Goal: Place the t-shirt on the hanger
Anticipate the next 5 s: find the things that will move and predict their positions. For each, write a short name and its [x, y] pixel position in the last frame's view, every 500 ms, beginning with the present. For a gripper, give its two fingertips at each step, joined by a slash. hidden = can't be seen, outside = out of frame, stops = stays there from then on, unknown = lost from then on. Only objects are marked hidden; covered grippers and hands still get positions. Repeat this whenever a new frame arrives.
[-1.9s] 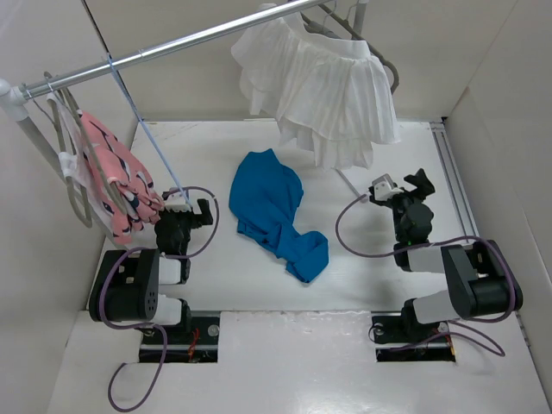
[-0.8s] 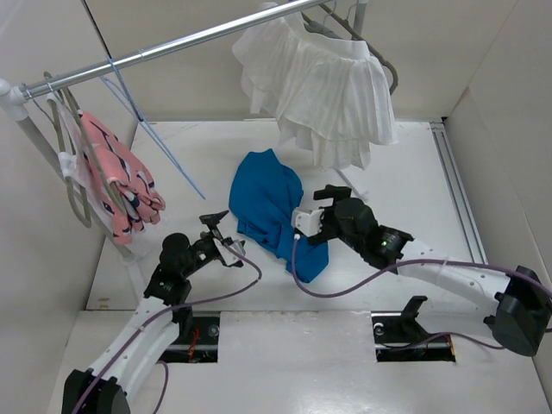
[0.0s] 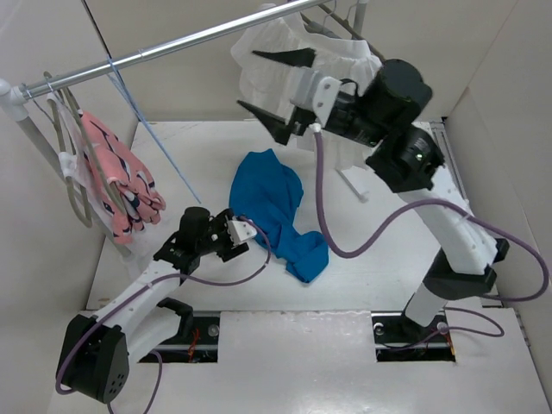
light blue wire hanger: [150, 132] [144, 131] [128, 121] [124, 107] [164, 102] [234, 135] [280, 144] [322, 153] [321, 188] [321, 220] [323, 210]
robot's left gripper: [235, 224]/[243, 243] [234, 217]/[245, 237] [234, 217]/[245, 238] [233, 216]/[245, 237] [234, 218]/[245, 237] [237, 220]/[245, 235] [238, 216]/[241, 230] [244, 224]/[244, 226] [261, 186]/[262, 188] [268, 194]/[269, 195] [268, 197]/[268, 198]
robot's right gripper: [236, 100]/[250, 53] [141, 167]/[145, 134] [153, 140]/[163, 122] [167, 126]/[167, 126] [196, 98]/[196, 98] [270, 149]/[270, 149] [325, 162]/[325, 162] [347, 163]/[347, 163] [370, 199]/[370, 199] [353, 226]/[353, 226] [347, 211]/[347, 211]

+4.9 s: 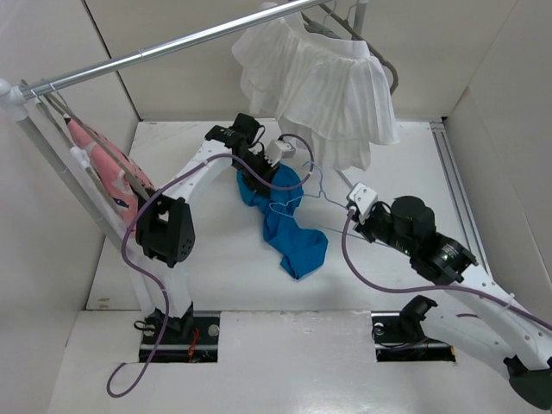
blue t-shirt: [283, 215] [284, 215] [284, 214] [277, 208] [267, 200] [265, 196] stops
light blue wire hanger: [323, 212] [324, 200] [316, 190] [303, 187] [294, 188] [285, 189] [277, 197] [272, 206] [271, 210] stops
robot's left gripper: [269, 196]/[269, 197] [271, 192]/[271, 193] [272, 182]/[272, 183] [284, 183]/[284, 184] [288, 179]/[288, 180] [280, 184]/[280, 204] [254, 163]/[257, 198] [251, 158]/[250, 192] [244, 181]/[235, 211] [249, 195]/[244, 213] [253, 205]/[251, 213]
robot's right gripper: [347, 213]/[347, 213] [350, 204]/[350, 204] [355, 194]/[355, 194] [336, 200]/[336, 200] [317, 197]/[317, 197] [308, 209]/[308, 209] [297, 211]/[297, 211] [298, 219]/[298, 219] [298, 221]/[298, 221] [296, 221]/[296, 221] [293, 216]/[293, 216]

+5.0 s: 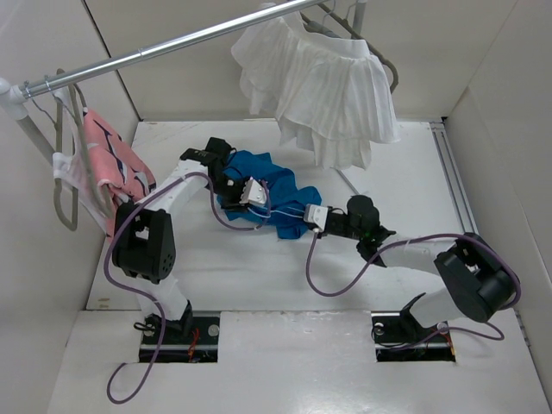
blue t-shirt: [267, 195] [267, 195] [265, 193] [262, 193] [260, 194] [257, 193] [256, 193] [256, 194] [261, 198] [269, 202] [277, 206]
light blue wire hanger: [267, 210] [267, 204] [264, 198] [269, 191] [281, 187] [282, 185] [280, 183] [275, 183] [278, 199] [285, 210] [291, 207]
robot's left gripper: [253, 205]/[251, 213] [256, 210]/[255, 211] [259, 203]/[258, 206] [259, 204]/[258, 205] [257, 205]/[257, 206] [255, 205]/[255, 207] [256, 206]/[256, 207] [259, 206]/[259, 208] [250, 217]/[250, 218] [247, 220]/[247, 222] [249, 214]/[250, 215]
robot's right gripper: [293, 216]/[293, 216] [293, 210]/[293, 210] [289, 202]/[289, 202] [290, 209]/[301, 182] [319, 224]/[341, 197] [306, 237]/[320, 216] [286, 218]/[303, 202] [283, 216]/[293, 208] [316, 209]/[316, 209] [343, 215]/[343, 215] [345, 213]/[345, 213]

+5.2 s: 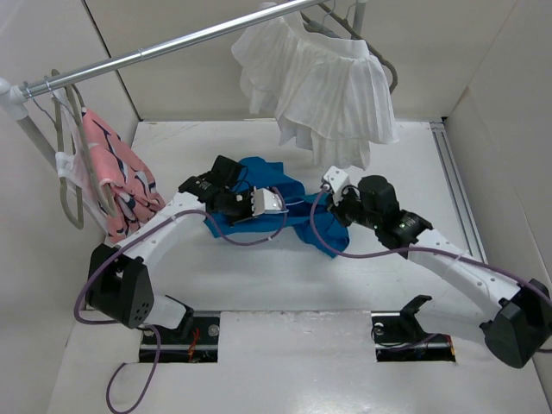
blue t-shirt: [278, 206] [276, 205] [281, 205] [282, 206] [292, 208] [305, 212] [305, 190] [280, 178] [254, 176] [241, 179] [241, 175]
light blue wire hanger: [292, 205] [290, 202] [293, 207] [292, 206] [298, 204] [308, 201] [305, 159] [276, 143] [253, 133] [233, 140] [234, 137]
robot's left gripper: [252, 217]/[252, 218] [259, 216]/[259, 218] [262, 222]/[262, 224] [263, 217]/[262, 224] [250, 183]/[257, 215] [244, 182]/[250, 217] [228, 155]/[251, 193] [234, 166]/[253, 197] [228, 181]/[252, 210] [222, 183]/[249, 207] [224, 181]/[249, 206]
robot's right gripper: [325, 207]/[325, 207] [309, 220]/[316, 202] [299, 215]/[300, 193] [294, 214]/[294, 214] [308, 213]/[308, 213] [324, 208]/[324, 208] [320, 155]/[320, 155] [294, 143]/[294, 143] [260, 142]/[260, 142] [232, 149]/[232, 149] [232, 134]/[232, 134]

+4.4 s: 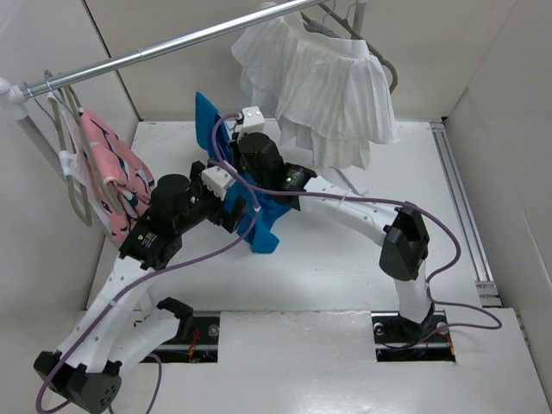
blue t-shirt: [241, 179] [241, 176] [240, 172] [240, 171] [243, 174] [241, 189] [243, 195] [241, 199] [237, 203] stops
light blue wire hanger: [233, 141] [234, 138] [234, 135] [234, 135] [241, 135] [248, 146] [250, 154] [247, 157] [241, 159] [240, 164] [239, 167]
robot's left gripper: [221, 184]/[249, 207] [224, 181]/[249, 206] [219, 183]/[247, 206] [216, 179]/[244, 199] [220, 190]/[222, 191] [221, 193]/[223, 194] [225, 194]/[227, 195] [220, 194]/[222, 194] [210, 188]/[212, 188] [214, 197]/[216, 198] [216, 199]/[218, 200]
robot's right gripper: [233, 150]/[233, 150] [233, 134]/[233, 134] [230, 136]/[230, 136] [221, 147]/[221, 147] [222, 148]/[222, 148] [220, 149]/[231, 147] [221, 158]/[243, 148] [227, 161]/[249, 145] [229, 158]/[249, 138] [227, 167]/[244, 154] [220, 164]/[230, 162]

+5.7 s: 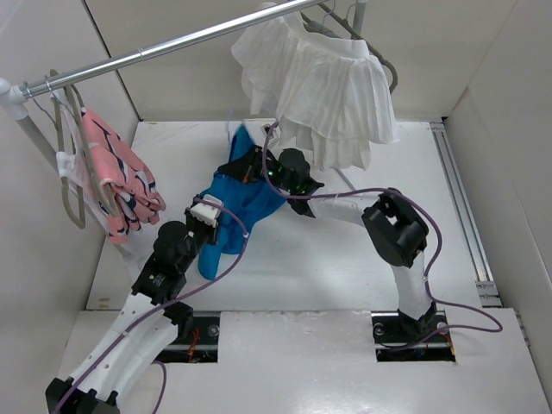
blue t-shirt: [238, 199] [236, 197] [239, 194] [241, 191] [237, 197] [236, 197] [226, 188] [207, 172] [190, 169] [170, 165] [174, 179]
light blue wire hanger: [231, 164] [228, 158] [229, 155] [234, 155] [236, 156] [227, 153] [206, 141] [183, 130] [158, 126] [122, 113] [132, 122]
robot's left gripper: [216, 209]/[222, 212] [216, 191]/[239, 205] [223, 199]/[238, 209] [223, 207]/[225, 208] [218, 195]/[220, 195] [207, 195]/[209, 195] [189, 189]/[191, 189] [167, 190]/[169, 191] [152, 190]/[155, 190] [130, 185]/[132, 184] [141, 183]/[144, 183]
robot's right gripper: [220, 168]/[220, 168] [223, 172]/[223, 172] [215, 174]/[215, 174] [214, 173]/[214, 173] [205, 173]/[215, 165] [210, 176]/[223, 160] [232, 166]/[247, 140] [233, 179]/[248, 153] [228, 178]/[244, 152] stops

